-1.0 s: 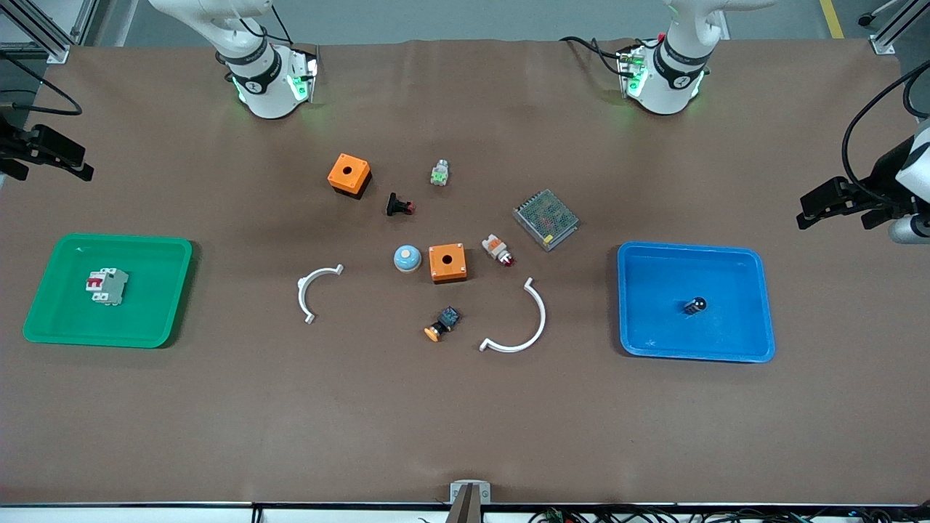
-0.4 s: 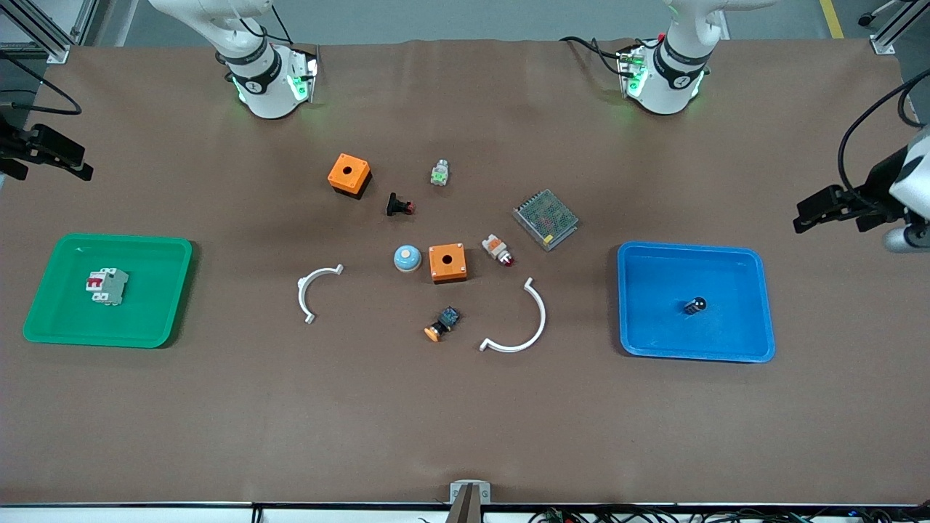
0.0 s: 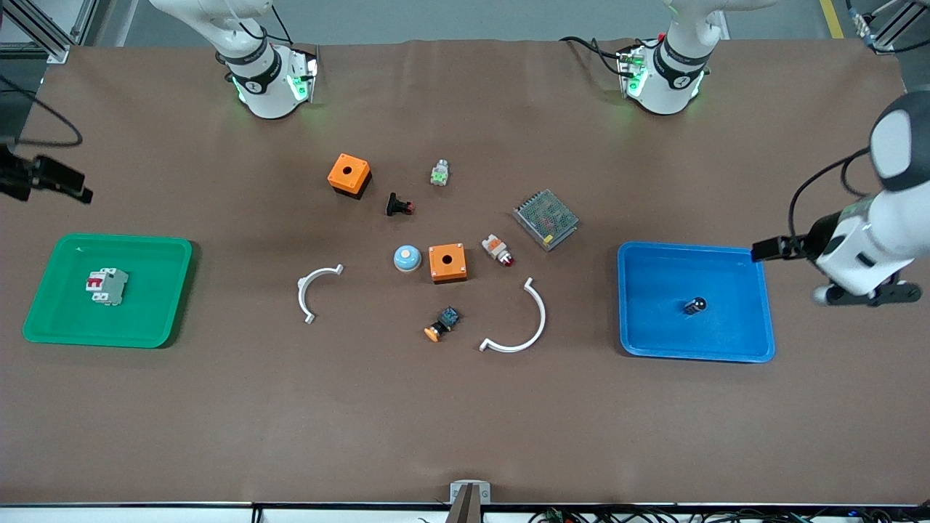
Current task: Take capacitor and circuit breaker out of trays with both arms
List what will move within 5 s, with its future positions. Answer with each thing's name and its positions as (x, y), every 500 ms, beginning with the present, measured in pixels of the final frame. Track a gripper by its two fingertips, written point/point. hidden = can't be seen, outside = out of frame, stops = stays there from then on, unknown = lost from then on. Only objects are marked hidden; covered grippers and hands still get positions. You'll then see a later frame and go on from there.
white and red circuit breaker: (106, 286) (106, 286) (106, 286) (106, 286) (107, 287) (124, 291) (198, 299) (297, 307) (345, 316) (361, 317) (368, 314)
small black capacitor: (695, 305) (695, 305) (695, 305) (695, 305) (694, 305) (692, 303) (689, 302) (591, 298) hidden hidden hidden
robot's left gripper: (754, 258)/(804, 256) (717, 304)/(760, 301) (694, 308)/(735, 306) (682, 305)/(720, 303) (684, 306)/(711, 305) (689, 307)/(703, 306) (685, 305)/(700, 304) (600, 300)/(616, 297) (541, 307)/(555, 302) (517, 315)/(531, 310) (509, 315)/(523, 310)
robot's right gripper: (32, 197)/(89, 199) (37, 273)/(83, 276) (61, 295)/(102, 291) (78, 292)/(115, 289) (94, 288)/(118, 285) (101, 294)/(117, 291) (190, 302)/(208, 302) (300, 302)/(317, 304) (342, 317)/(358, 320) (353, 316)/(368, 319) (359, 312)/(380, 316)

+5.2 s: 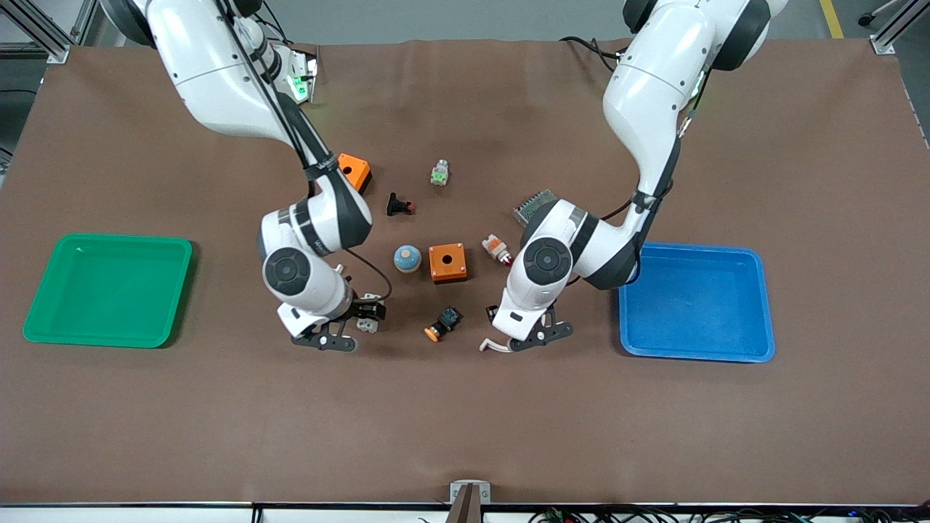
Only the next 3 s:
robot's left gripper: (501, 320)/(527, 312) (545, 321)/(588, 306) (675, 280)/(724, 268) (759, 242)/(810, 237) (769, 218)/(822, 214) (768, 212)/(822, 209) (788, 199)/(846, 196)
robot's right gripper: (341, 312)/(376, 316) (251, 299)/(295, 297) (170, 269)/(219, 268) (82, 242)/(134, 240) (62, 239)/(114, 237) (84, 242)/(137, 238) (57, 215)/(114, 212)

